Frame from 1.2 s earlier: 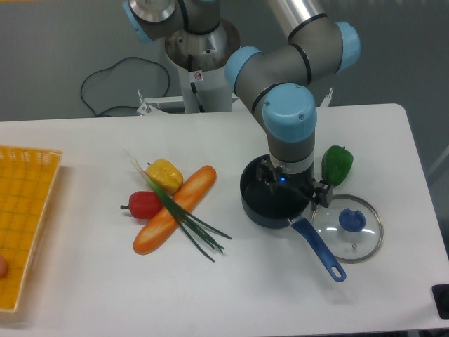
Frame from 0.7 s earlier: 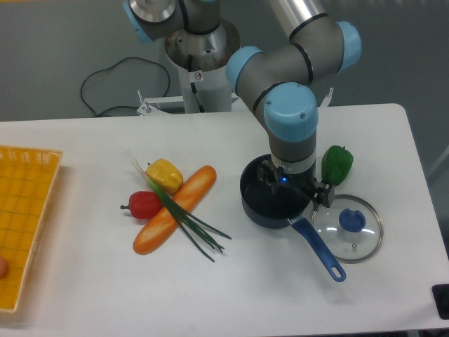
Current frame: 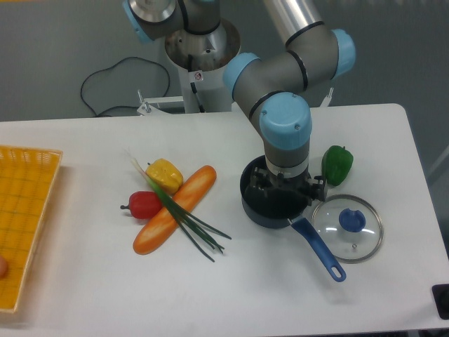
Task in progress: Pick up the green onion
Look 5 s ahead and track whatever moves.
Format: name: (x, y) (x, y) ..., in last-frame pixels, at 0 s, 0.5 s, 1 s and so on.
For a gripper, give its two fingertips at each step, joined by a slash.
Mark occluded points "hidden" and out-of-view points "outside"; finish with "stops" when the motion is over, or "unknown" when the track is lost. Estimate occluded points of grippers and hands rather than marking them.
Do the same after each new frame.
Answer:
gripper: (309, 201)/(270, 192) (285, 203)/(247, 203) (265, 205)/(227, 211) (247, 205)/(211, 217) (229, 211)/(196, 229) (203, 212)/(169, 228) (198, 214)/(165, 229) (210, 213)/(178, 229) (208, 218)/(180, 231) (207, 221)/(183, 232) (197, 230)/(194, 232)

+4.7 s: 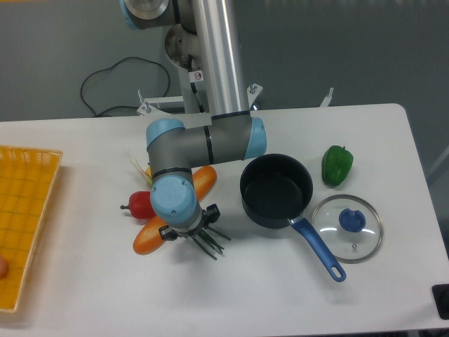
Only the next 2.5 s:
green onion: (180, 211) (184, 211) (189, 213) (192, 210) (205, 205) (235, 194)
gripper: (206, 224)/(185, 233) (197, 232)/(197, 232) (203, 236)/(203, 236) (202, 231)/(202, 231) (207, 226)/(207, 226) (236, 214)/(236, 214)

